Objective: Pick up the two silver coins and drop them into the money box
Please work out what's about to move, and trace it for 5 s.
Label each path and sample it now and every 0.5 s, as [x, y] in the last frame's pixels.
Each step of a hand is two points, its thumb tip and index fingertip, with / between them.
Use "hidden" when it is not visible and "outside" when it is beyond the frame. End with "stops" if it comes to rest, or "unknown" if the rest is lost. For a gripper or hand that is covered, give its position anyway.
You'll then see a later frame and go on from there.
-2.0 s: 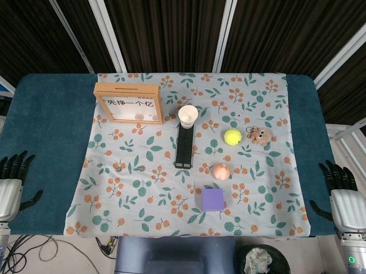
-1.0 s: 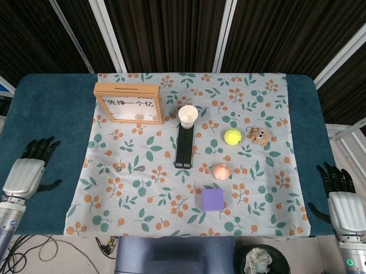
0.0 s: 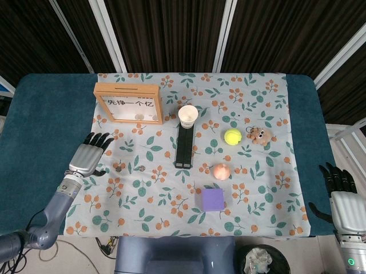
left robot hand: [105, 172]/[113, 139] [110, 172]/[119, 139] [119, 170]/[126, 139] [120, 170]/[127, 140] [120, 169]/[127, 141] [120, 170]/[127, 143] [120, 170]/[127, 147] [121, 169]/[123, 158] [121, 167]/[122, 163] [120, 165]/[121, 162] [114, 157]/[114, 153]

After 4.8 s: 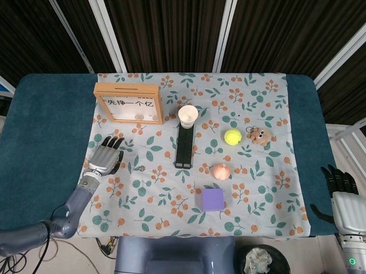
silver coin: hidden [105, 144] [94, 100] [104, 81] [120, 80] [125, 83] [128, 85] [130, 85] [131, 85] hidden hidden
left robot hand: [119, 163]/[120, 160] [106, 147]/[107, 143] [98, 104]/[98, 100] [107, 84]/[107, 79] [122, 83]/[123, 78] [128, 85]/[128, 81] [130, 87]/[131, 83] [132, 87]/[133, 83] stops
right robot hand: [311, 204]/[321, 167] [312, 204]/[322, 167] [313, 203]/[324, 166] [313, 202]/[326, 165] [315, 201]/[329, 164] [316, 201]/[329, 164] stops

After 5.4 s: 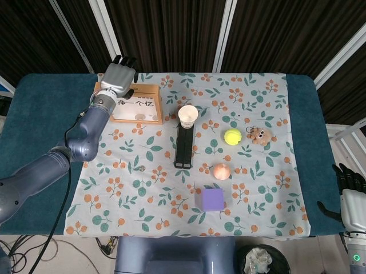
left robot hand: [133, 90]/[136, 81] [138, 95]/[142, 79] [142, 151]/[150, 133] [152, 165]/[161, 150] [150, 171]/[159, 157] [142, 173]/[150, 159] stops

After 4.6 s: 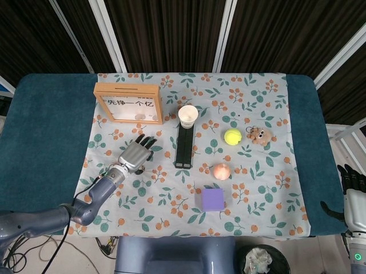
left robot hand: [142, 171]/[148, 160] [143, 171]/[148, 160] [143, 170]/[147, 161] [144, 169]/[147, 163] [144, 168]/[146, 164] [145, 168]/[146, 164] [144, 167]/[145, 164] [141, 168]/[142, 164] [141, 166]/[142, 163] [146, 156]/[146, 152] [137, 116]/[137, 111]

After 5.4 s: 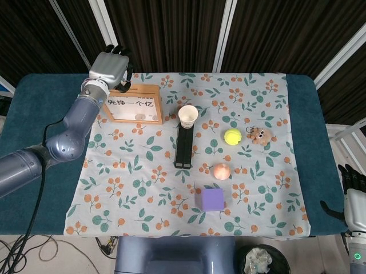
silver coin: [125, 81] [123, 80] [123, 83] [124, 85] [125, 85] [125, 85] [126, 86] [127, 86] [128, 86] [129, 86] [131, 90]
robot's left hand: [130, 64] [129, 64] [129, 71] [131, 74] [131, 75] [132, 74] [132, 75] [134, 76] [136, 76] stops

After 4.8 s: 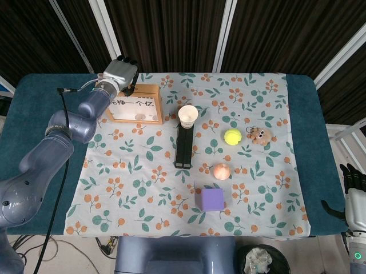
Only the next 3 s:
silver coin: [130, 86] [134, 96] [123, 111] [120, 116] stops
left robot hand: [133, 87]/[134, 83] [134, 88]/[133, 85] [134, 89]/[133, 86] [131, 77]/[133, 64] [94, 102]/[97, 72] [49, 156]/[50, 127] [50, 178]/[49, 148]
right robot hand: [322, 200]/[340, 164] [322, 201]/[339, 165] [321, 201]/[340, 165] [322, 200]/[341, 164] [319, 199]/[334, 162] [312, 198]/[320, 161] [308, 199]/[311, 163]

